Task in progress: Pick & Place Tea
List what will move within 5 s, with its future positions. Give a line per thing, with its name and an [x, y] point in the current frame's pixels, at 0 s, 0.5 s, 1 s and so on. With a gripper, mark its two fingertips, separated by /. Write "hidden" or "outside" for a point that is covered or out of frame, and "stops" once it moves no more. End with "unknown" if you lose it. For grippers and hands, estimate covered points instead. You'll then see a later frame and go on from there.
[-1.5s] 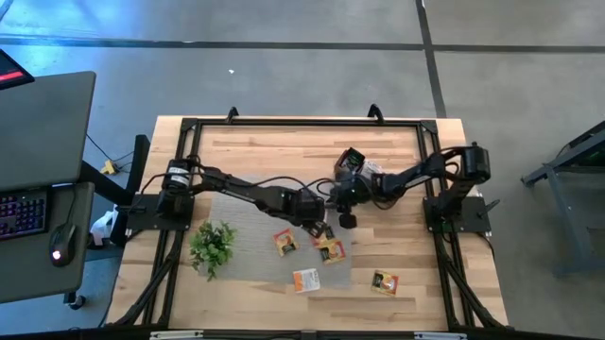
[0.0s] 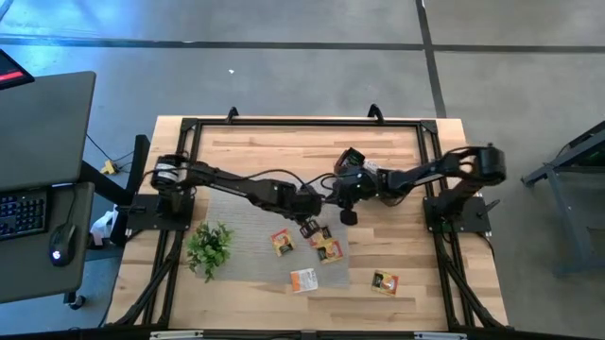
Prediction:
white tea packet: [315, 225] [316, 213] [318, 202] [320, 191] [322, 184] [331, 171] [344, 161] [345, 161] [341, 160] stops
robot's left gripper: [308, 213]/[308, 213] [310, 207]/[310, 208] [314, 199]/[314, 199] [313, 193]/[313, 193] [311, 190]/[311, 190] [305, 172]/[308, 179] [322, 161]/[325, 168] [336, 159]/[338, 166] [335, 158]/[337, 165] [334, 156]/[336, 163] [335, 160]/[335, 160]
robot's right gripper: [326, 203]/[325, 201] [328, 194]/[327, 185] [321, 198]/[321, 190] [322, 196]/[322, 195] [325, 186]/[325, 186] [331, 175]/[331, 175] [353, 162]/[354, 161] [344, 165]/[344, 164] [344, 161]/[344, 160] stops

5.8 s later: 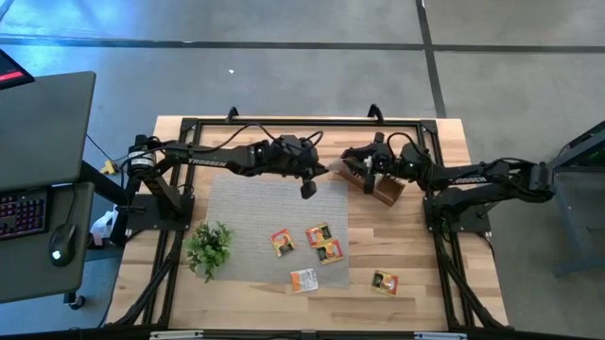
white tea packet: [334, 166] [335, 173] [336, 176] [335, 176] [334, 176] [334, 173] [343, 165] [363, 160] [365, 164] [367, 169] [367, 171]
robot's left gripper: [329, 171]/[329, 171] [325, 179]/[325, 179] [328, 179]/[328, 179] [330, 177]/[330, 177] [327, 179]/[327, 179] [326, 175]/[326, 175] [323, 164]/[325, 170] stops
robot's right gripper: [343, 161]/[346, 152] [343, 170]/[343, 160] [340, 174]/[339, 164] [333, 176]/[334, 167] [333, 171]/[333, 168] [333, 170]/[333, 170] [340, 160]/[340, 160] [366, 155]/[366, 155] [374, 159]/[374, 159] [370, 161]/[373, 159] [363, 162]/[363, 162]

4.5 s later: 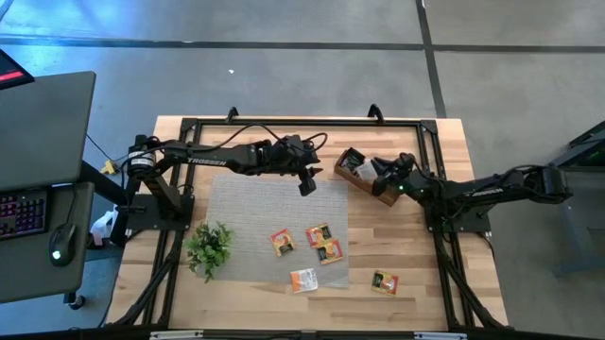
robot's right gripper: [370, 161]/[373, 159] [363, 162]/[363, 162] [377, 181]/[377, 181] [364, 184]/[364, 183] [361, 165]/[361, 163] [362, 168]/[365, 163] [367, 162]/[369, 156] [369, 165]/[372, 160] [373, 165]/[374, 164] [373, 160]/[373, 160] [370, 160]/[370, 160]

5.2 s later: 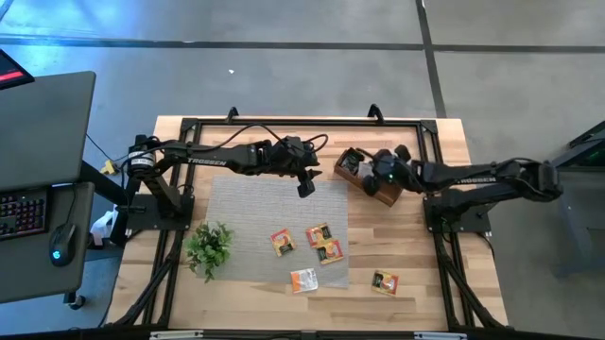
white and orange tea packet: [304, 280] [304, 280] [304, 280] [304, 280] [304, 280] [304, 280] [305, 280] [307, 280] [308, 278] [308, 278] [323, 266]
robot's left gripper: [319, 165]/[322, 172] [319, 165]/[321, 172] [321, 179]/[322, 186] [320, 216]/[319, 224] [309, 278]/[306, 287] [314, 260]/[313, 268] [311, 267]/[310, 275] [318, 264]/[316, 272] [318, 267]/[317, 275] [317, 268]/[316, 273] [323, 260]/[323, 261]
robot's right gripper: [369, 163]/[369, 163] [365, 174]/[367, 172] [358, 184]/[360, 179] [337, 220]/[336, 214] [338, 244]/[336, 239] [338, 244]/[337, 238] stops

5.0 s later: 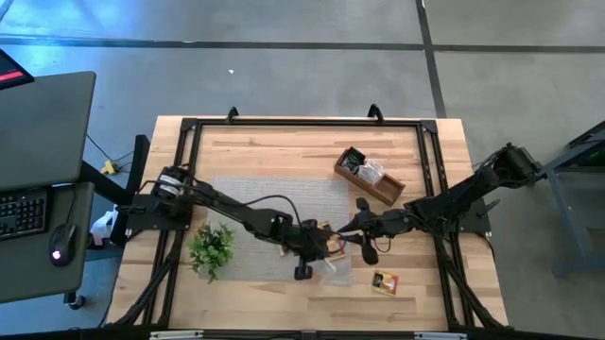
white and orange tea packet: [323, 266] [337, 231] [337, 229] [336, 226] [336, 224] [336, 224] [334, 214] [343, 191] [366, 177] stops
robot's left gripper: [323, 260]/[323, 261] [329, 230]/[329, 230] [328, 227]/[328, 227] [325, 222]/[325, 222] [329, 219]/[329, 219] [329, 218]/[329, 218] [328, 216]/[329, 220] [327, 217]/[329, 223] stops
robot's right gripper: [338, 239]/[338, 234] [338, 229]/[338, 224] [335, 221]/[337, 214] [333, 227]/[334, 220] [335, 226]/[335, 220] [337, 223]/[337, 222] [338, 221]/[338, 221] [341, 193]/[341, 193] [372, 176]/[372, 176] stops

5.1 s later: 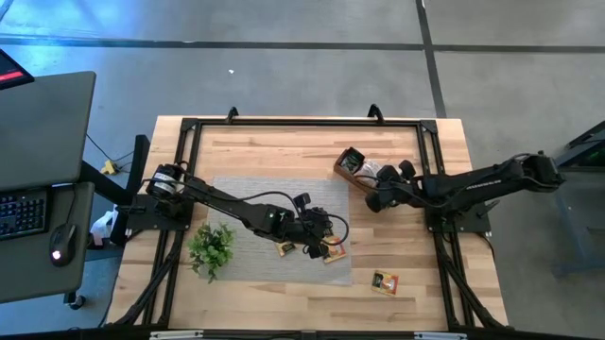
yellow and red tea packet: [385, 282] [385, 282] [385, 282] [385, 282] [385, 282] [385, 282] [385, 282] [385, 282] [385, 281] [377, 273] [372, 265]
robot's right gripper: [374, 179]/[374, 179] [376, 178]/[376, 178] [379, 180]/[379, 179] [371, 183]/[374, 178] [364, 210]/[366, 205] [360, 251]/[359, 245] [374, 276]/[371, 271] [377, 283]/[370, 272] [381, 275]/[375, 265] [371, 265]/[371, 264] [364, 235]/[364, 234]

